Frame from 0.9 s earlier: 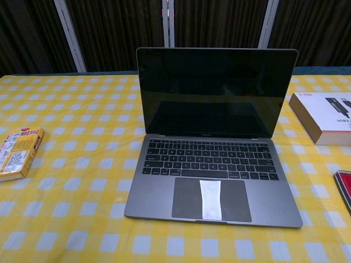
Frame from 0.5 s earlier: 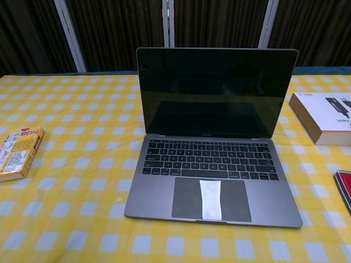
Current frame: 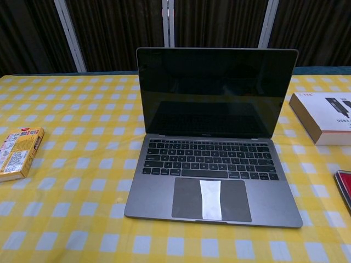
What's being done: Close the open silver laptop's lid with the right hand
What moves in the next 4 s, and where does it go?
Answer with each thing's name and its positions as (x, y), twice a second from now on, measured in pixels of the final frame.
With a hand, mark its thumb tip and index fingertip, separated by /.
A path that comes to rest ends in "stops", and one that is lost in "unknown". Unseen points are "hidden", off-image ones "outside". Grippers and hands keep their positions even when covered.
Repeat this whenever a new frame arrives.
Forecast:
silver laptop: (214, 138) (214, 138) (214, 138) (214, 144) (213, 169) (213, 178) (212, 181) stops
right robot hand: outside (299, 5)/(251, 11) (271, 27)/(232, 39) (263, 40)/(222, 56) (267, 82)/(218, 100) (275, 125)/(231, 143) (284, 153)/(243, 168) (300, 145)/(253, 148) (317, 117)/(262, 105)

